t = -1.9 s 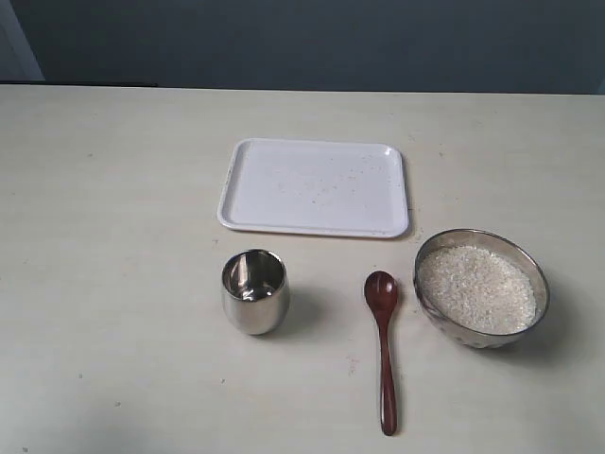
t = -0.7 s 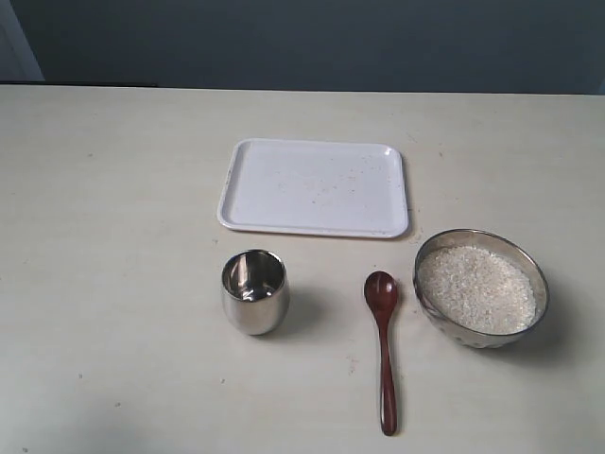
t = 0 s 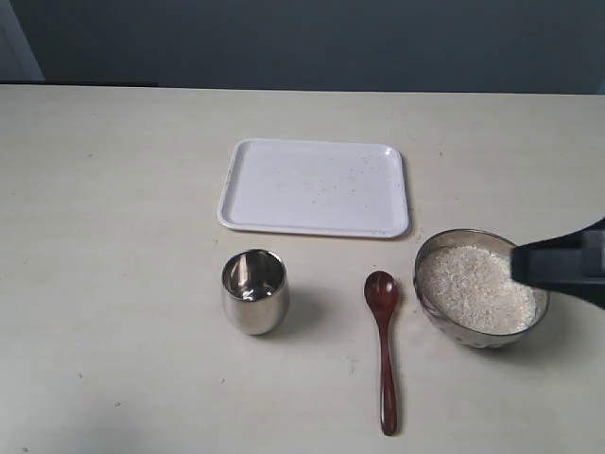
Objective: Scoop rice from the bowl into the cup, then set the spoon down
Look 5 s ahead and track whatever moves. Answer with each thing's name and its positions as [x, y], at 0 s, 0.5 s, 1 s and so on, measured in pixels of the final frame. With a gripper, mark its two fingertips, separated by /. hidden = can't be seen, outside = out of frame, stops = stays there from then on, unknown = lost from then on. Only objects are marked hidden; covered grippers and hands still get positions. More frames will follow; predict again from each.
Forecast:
dark red wooden spoon: [384, 348] [384, 348] [384, 348] [384, 348] [384, 348] [376, 347] [374, 316] [407, 275] [464, 227] [536, 214] [553, 234]
robot's right gripper: [506, 275]/[506, 275] [414, 396]/[414, 396] [374, 388]/[375, 388] [361, 384]/[406, 368] [364, 386]/[409, 376] [373, 393]/[391, 390] [383, 378]/[401, 372] [393, 332]/[411, 322] [526, 277]/[538, 257] [602, 264]/outside outside

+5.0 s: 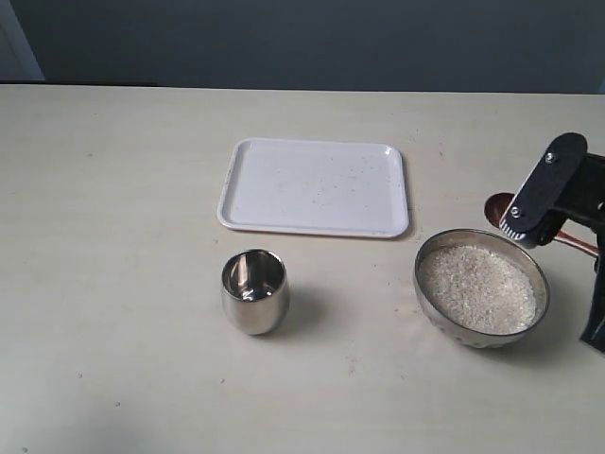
dark red wooden spoon: [553, 234] hidden hidden hidden hidden hidden hidden hidden [503, 284] [501, 296] [500, 301]
robot's right gripper: outside [586, 286]/[590, 265] outside [600, 290]/[601, 269] [578, 309]/[580, 289] [572, 317]/[575, 297] [566, 327]/[572, 308] [568, 337]/[575, 317] [569, 328]/[580, 311] [562, 355]/[575, 339] [548, 348]/[564, 334]

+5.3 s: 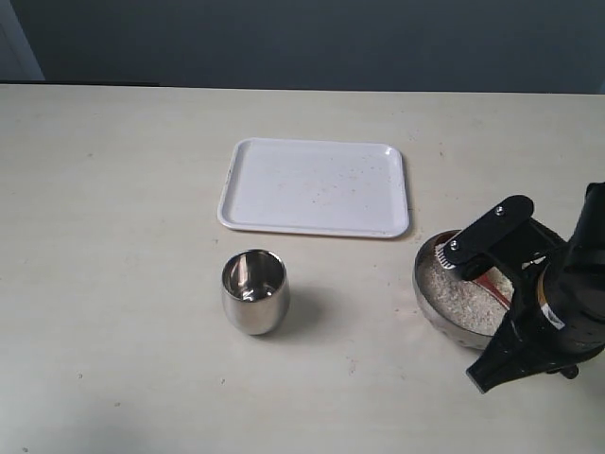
dark red wooden spoon: [500, 298] [498, 299] [492, 293] [460, 260] [400, 253] [345, 262] [325, 260] [321, 257] [318, 258] hidden hidden
robot's right gripper: [532, 347]/[548, 334] [529, 351]/[546, 339] [522, 357]/[540, 347] [483, 296]/[502, 286] [425, 302]/[441, 290] [375, 301]/[388, 286] [358, 300]/[368, 282] [363, 282]/[372, 264] [357, 284]/[365, 266] [348, 284]/[355, 264] [357, 278]/[362, 258]

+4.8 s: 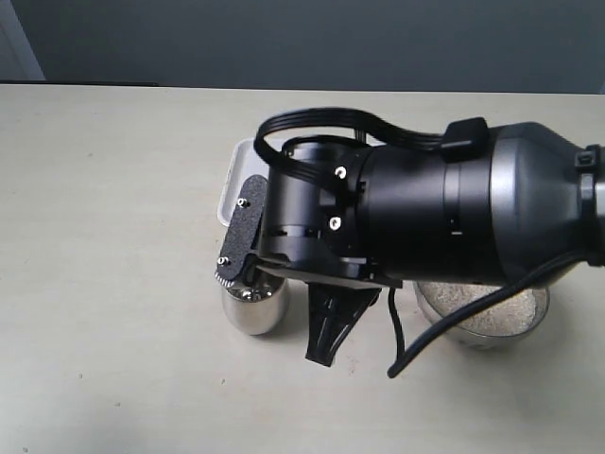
dark red wooden spoon: hidden hidden hidden hidden [318, 258] [315, 251] [314, 247] [323, 253] [317, 251] [317, 230] [336, 182]
robot's right gripper: [359, 278]/[364, 258] [363, 287]/[367, 267] [367, 291]/[368, 270] [367, 280]/[368, 260] [368, 268]/[368, 248] [357, 269]/[357, 249] [357, 259]/[357, 239] [374, 265]/[373, 246] [364, 259]/[365, 239] [350, 258]/[352, 238] [375, 201]/[382, 185]

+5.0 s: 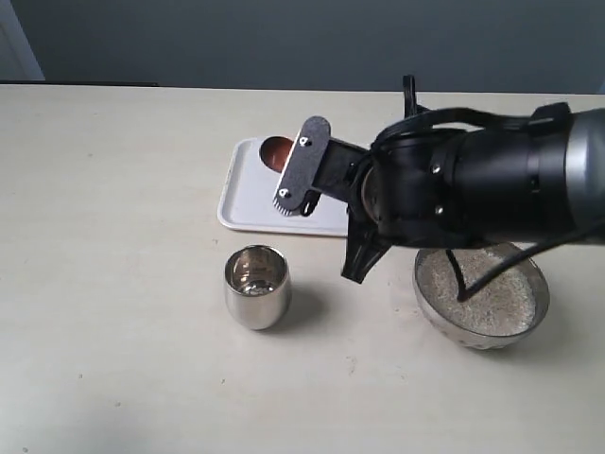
dark red wooden spoon: [336, 182] [336, 148] [321, 186] stops
robot's right gripper: [375, 201]/[382, 185] [365, 177]/[373, 164] [363, 186]/[376, 165] [432, 103]/[433, 103] [575, 64]/[575, 64] outside outside outside outside outside outside

